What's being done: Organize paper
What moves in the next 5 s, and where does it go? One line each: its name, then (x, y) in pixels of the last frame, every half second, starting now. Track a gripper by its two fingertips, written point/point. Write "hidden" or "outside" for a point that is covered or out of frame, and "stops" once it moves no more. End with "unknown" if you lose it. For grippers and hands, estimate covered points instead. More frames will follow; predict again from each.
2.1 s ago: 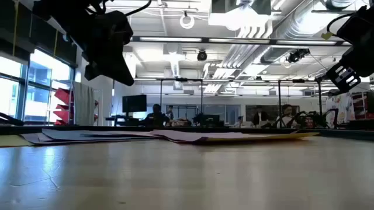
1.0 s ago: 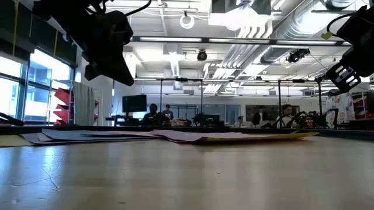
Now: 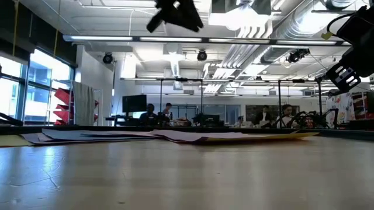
robot's left gripper: (200, 31)/(203, 28) (208, 109)/(215, 104) (197, 138)/(194, 146) (203, 144)/(203, 146) (208, 108)/(208, 108) (227, 15)/(227, 15) (225, 108)/(226, 111) (216, 139)/(222, 147) (216, 127)/(216, 127) (243, 30)/(243, 30) (235, 92)/(243, 90)

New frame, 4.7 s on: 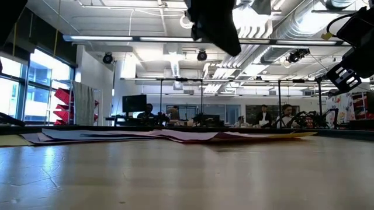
purple paper sheet: (210, 136) (210, 136) (210, 136) (217, 137) (231, 105) (235, 122) (235, 132) (233, 135) (230, 136) (235, 137) (194, 148)
yellow paper sheet: (258, 137) (258, 137) (258, 137) (262, 138) (262, 100) (265, 124) (274, 137) (279, 140) stops
robot's left gripper: (237, 54)/(238, 53) (228, 116)/(240, 121) (220, 139)/(228, 145) (222, 140)/(222, 140) (232, 59)/(232, 59) (232, 80)/(232, 80) (224, 135)/(224, 135) (222, 136)/(223, 136) (212, 137)/(213, 137) (210, 137)/(210, 137) (180, 86)/(180, 86)

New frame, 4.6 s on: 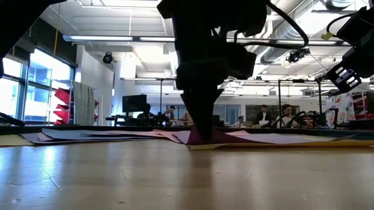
purple paper sheet: (237, 138) (184, 150) (131, 163) (79, 171) (58, 170) stops
robot's left gripper: (207, 137)/(207, 137) (157, 81)/(157, 81) outside outside outside outside outside (131, 22)/(142, 12) (142, 57)/(148, 56) (129, 60)/(131, 61) (122, 66)/(125, 67)
robot's right gripper: (345, 66)/(345, 66) (345, 66)/(345, 66) (345, 66)/(345, 66) (345, 66)/(345, 66) (345, 66)/(345, 66) (345, 66)/(345, 66) (343, 66)/(343, 66) (330, 26)/(330, 26) (372, 9)/(372, 9) (367, 89)/(367, 89) outside

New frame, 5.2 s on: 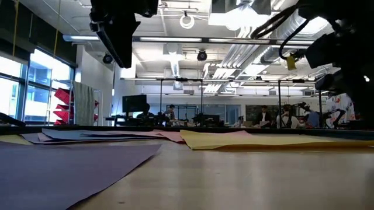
yellow paper sheet: (275, 141) (273, 141) (272, 141) (289, 150) (305, 158) (321, 166) (331, 160) (334, 160) stops
robot's left gripper: (125, 67)/(129, 67) (123, 67)/(127, 68) (120, 68)/(124, 68) (119, 68)/(122, 68) (123, 66)/(125, 67) (125, 65)/(126, 67) (124, 66)/(126, 67) (125, 65)/(126, 66) (124, 39)/(128, 37) (102, 17)/(104, 11) (96, 15)/(96, 9)
robot's right gripper: outside/(369, 123) (373, 134)/(350, 132) (359, 157)/(345, 152) (332, 117)/(332, 117) outside outside outside outside outside (228, 40)/(224, 50) (191, 134)/(187, 127)

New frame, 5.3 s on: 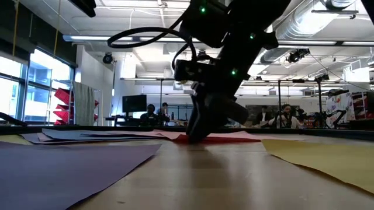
red paper sheet: (221, 137) (235, 126) (247, 117) (254, 119) (262, 127) (269, 131) (274, 134) (282, 135) stops
pink paper sheet: (152, 135) (152, 135) (152, 135) (152, 135) (152, 135) (152, 135) (152, 135) (152, 135) (152, 135) (167, 118) (186, 97)
robot's left gripper: (94, 15)/(95, 8) (96, 14)/(97, 7) (104, 13)/(104, 8) (103, 14)/(103, 10) (102, 15)/(102, 12) (101, 16)/(101, 13) (101, 16)/(101, 13) (95, 12)/(95, 6) (88, 8)/(88, 0) (88, 8)/(88, 0) (94, 7)/(94, 1)
robot's right gripper: (191, 148)/(189, 141) (198, 115)/(198, 115) (240, 88)/(240, 88) (236, 74)/(236, 74) (248, 108)/(248, 108) (251, 125)/(251, 125) (247, 127)/(247, 127) (196, 108)/(200, 110) (171, 130)/(178, 129) (185, 153)/(189, 151) (204, 103)/(204, 103)

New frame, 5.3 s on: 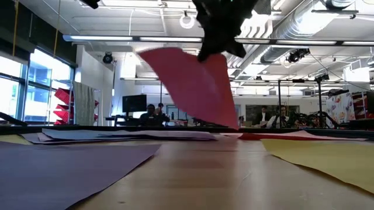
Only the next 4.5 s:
red paper sheet: (283, 136) (283, 136) (283, 136) (283, 136) (283, 136) (282, 136) (281, 136) (274, 136) (269, 136) (266, 136)
pink paper sheet: (198, 84) (244, 64) (243, 60) (238, 79) (254, 105) (283, 113) (294, 115) (282, 113) (281, 116) (272, 115)
robot's left gripper: (98, 7)/(100, 2) (100, 8)/(102, 3) (108, 6)/(112, 0) (127, 14)/(133, 9) (129, 17)/(135, 12) stops
robot's right gripper: (200, 62)/(200, 62) (236, 15)/(236, 15) (246, 16)/(246, 16) (245, 44)/(245, 44) (259, 79)/(259, 79) (292, 93)/(292, 93) (293, 98)/(293, 98) (280, 87)/(280, 87) (272, 88)/(272, 88) (273, 98)/(273, 98)

